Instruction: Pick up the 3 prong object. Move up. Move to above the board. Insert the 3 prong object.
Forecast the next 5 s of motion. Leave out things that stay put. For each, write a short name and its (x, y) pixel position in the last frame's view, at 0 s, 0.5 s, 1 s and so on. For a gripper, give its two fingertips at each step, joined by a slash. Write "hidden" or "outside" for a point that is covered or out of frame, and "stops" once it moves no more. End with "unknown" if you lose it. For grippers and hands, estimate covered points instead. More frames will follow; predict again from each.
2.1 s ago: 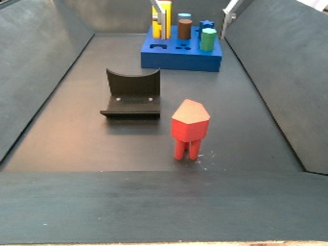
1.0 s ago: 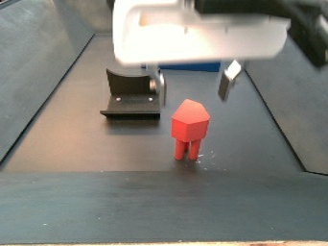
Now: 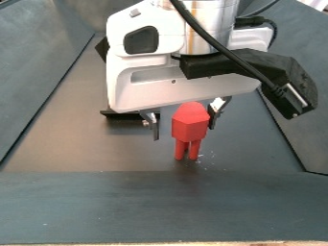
red three-prong object: (190, 128) (187, 129) (186, 125) (186, 121) (187, 100) (175, 76) (168, 50) (168, 29) (168, 8) hidden hidden
gripper: (160, 135)/(206, 126) (173, 133)/(194, 128) (174, 130)/(194, 125) (173, 125)/(193, 121) (172, 103)/(194, 99) (158, 78)/(183, 75) (142, 38)/(172, 35) outside outside outside outside

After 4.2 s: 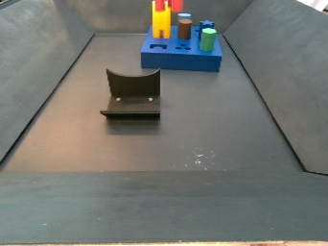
red three-prong object: (168, 0) hidden hidden hidden hidden hidden (177, 17) (179, 19) (181, 23) (183, 26) (184, 27)
gripper: outside outside outside outside outside outside (168, 10)/(182, 10) (171, 18)/(184, 17) (172, 20)/(185, 19) (175, 24)/(188, 24) (178, 25)/(191, 24)

